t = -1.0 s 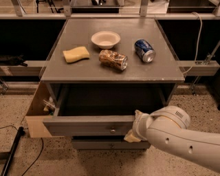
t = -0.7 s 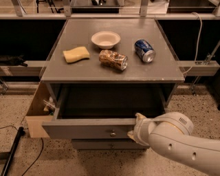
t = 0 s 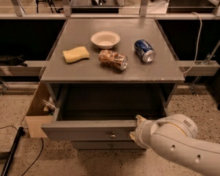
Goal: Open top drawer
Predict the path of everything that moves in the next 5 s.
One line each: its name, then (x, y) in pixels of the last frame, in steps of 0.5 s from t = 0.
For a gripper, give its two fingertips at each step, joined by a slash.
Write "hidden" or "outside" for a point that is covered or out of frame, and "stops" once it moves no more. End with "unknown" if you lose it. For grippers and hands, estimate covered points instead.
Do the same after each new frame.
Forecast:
gray wooden top drawer: (109, 110) (109, 110) (109, 110) (109, 110) (109, 110) (109, 111) (109, 112) (109, 114) (109, 115) stops
white gripper with yellow fingers: (137, 117)/(131, 133) (137, 117)/(131, 133) (137, 117)/(130, 135) (139, 116)/(128, 141) (142, 113)/(126, 155) (141, 116)/(128, 146) (141, 119)/(131, 141) (141, 121)/(133, 139) (142, 122)/(134, 140) (143, 124)/(134, 142) (143, 125)/(134, 143)

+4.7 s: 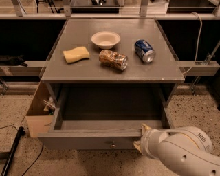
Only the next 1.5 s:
white gripper with yellow fingers: (143, 125)/(134, 143) (143, 125)/(134, 143) (144, 125)/(132, 153) (145, 124)/(129, 164)

